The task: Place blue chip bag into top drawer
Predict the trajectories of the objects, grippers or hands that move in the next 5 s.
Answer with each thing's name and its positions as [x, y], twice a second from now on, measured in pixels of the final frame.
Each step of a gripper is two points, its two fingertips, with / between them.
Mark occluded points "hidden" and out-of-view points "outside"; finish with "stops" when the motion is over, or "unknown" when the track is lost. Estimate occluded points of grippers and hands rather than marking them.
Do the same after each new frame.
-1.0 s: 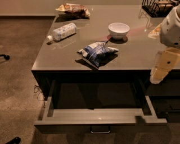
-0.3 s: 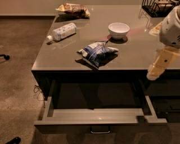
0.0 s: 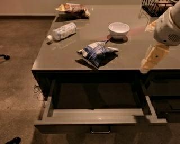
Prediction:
blue chip bag: [96, 53] [96, 53] [96, 53] [96, 53] [96, 53] [94, 51] [94, 51] [97, 49] [102, 48] [101, 50] [98, 59]
robot gripper with yellow fingers: [143, 71]/[146, 30] [129, 63]/[135, 25] [119, 60]/[124, 25] [112, 60]/[114, 28] [104, 60]/[104, 32] [102, 55]/[102, 39] [102, 50]/[102, 45] [106, 46]/[105, 42] [112, 45]/[112, 40] [111, 47]/[111, 42] [108, 56]/[108, 51]

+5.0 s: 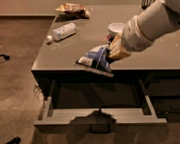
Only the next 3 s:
blue chip bag: [98, 59] [91, 80] [86, 96] [85, 99] [82, 99] [79, 99] [76, 99]
robot gripper with yellow fingers: [108, 56]/[108, 51] [102, 75]/[102, 69] [98, 90]/[98, 84] [96, 95]/[95, 89] [91, 96]/[91, 91] [88, 96]/[88, 91] [86, 96]/[86, 91]

